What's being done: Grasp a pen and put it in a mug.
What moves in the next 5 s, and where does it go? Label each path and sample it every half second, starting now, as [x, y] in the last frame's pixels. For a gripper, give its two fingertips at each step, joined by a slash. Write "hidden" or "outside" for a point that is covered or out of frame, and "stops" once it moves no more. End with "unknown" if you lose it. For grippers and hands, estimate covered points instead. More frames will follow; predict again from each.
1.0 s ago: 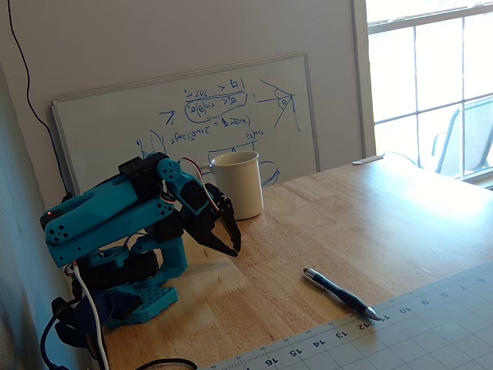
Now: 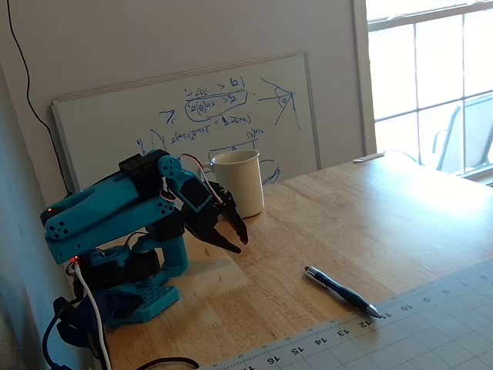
blue and silver pen: [341, 294] [341, 294] [341, 294] [341, 294] [341, 294] [358, 283] [344, 274] [342, 204] [310, 150] [273, 102] [240, 116]
gripper: [240, 253]/[245, 247] [236, 249]/[269, 227] [272, 247]/[309, 229] [302, 282]/[341, 264] [331, 299]/[369, 275] [352, 302]/[367, 290] [351, 287]/[356, 282] [354, 203]/[356, 197] [321, 131]/[318, 130] [272, 74]/[267, 74] [245, 106]/[240, 107]

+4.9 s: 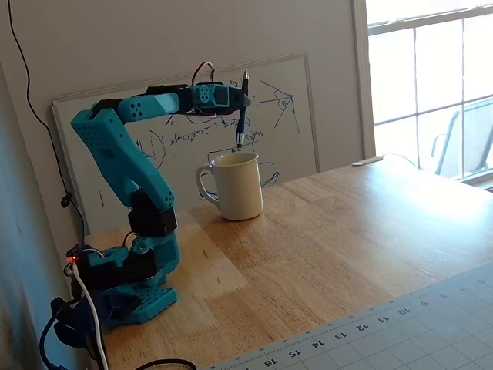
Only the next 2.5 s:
blue and silver pen: [243, 109] [229, 143] [230, 154] [235, 171] hidden [236, 174]
gripper: [247, 101]/[242, 101] [235, 132]/[230, 133] [233, 141]/[226, 141] [250, 118]/[247, 118] [273, 133]/[273, 132] [270, 204]/[270, 203]

